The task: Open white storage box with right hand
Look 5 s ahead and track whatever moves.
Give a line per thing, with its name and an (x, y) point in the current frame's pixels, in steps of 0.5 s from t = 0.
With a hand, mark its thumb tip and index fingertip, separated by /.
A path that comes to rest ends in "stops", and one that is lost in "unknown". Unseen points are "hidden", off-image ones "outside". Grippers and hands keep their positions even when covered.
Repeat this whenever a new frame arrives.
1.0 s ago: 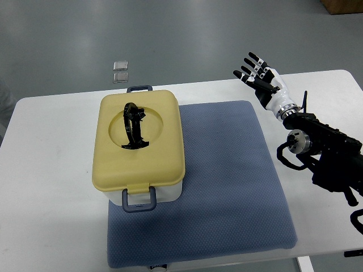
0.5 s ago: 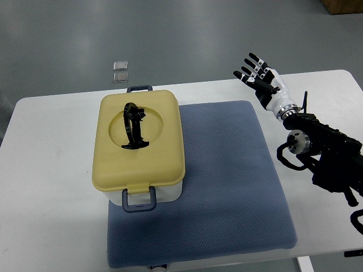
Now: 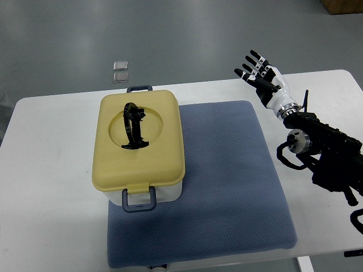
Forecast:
yellow lid with black handle: (139, 139) (139, 139) (139, 139) (139, 139) (139, 139) (139, 139) (139, 139) (139, 139) (139, 140) (138, 141) (146, 122)
white and black robot hand: (235, 70)/(251, 51) (236, 68)/(253, 49) (230, 59)/(246, 37) (175, 47)/(165, 1) (163, 80)/(134, 48) (152, 113)/(102, 95) (147, 128)/(94, 118) (145, 130)/(103, 125) (144, 127)/(115, 130) (139, 123)/(125, 130) (146, 101)/(133, 107)

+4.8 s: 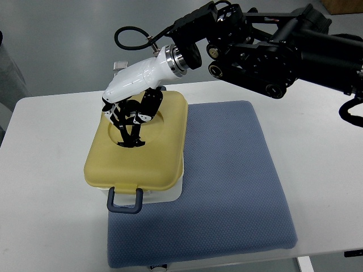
yellow lid with black handle: (137, 140) (159, 96) (206, 98) (242, 104) (236, 125) (230, 134) (228, 138) stops
white and black robot hand: (135, 121)/(122, 128) (161, 74)/(148, 77) (211, 76)/(198, 78) (249, 83)/(237, 85) (243, 107)/(231, 109) (237, 117)/(225, 118) (233, 122)/(219, 121) (232, 126)/(208, 109) (225, 116)/(199, 82) (220, 67)/(221, 27) (229, 64)/(240, 33)

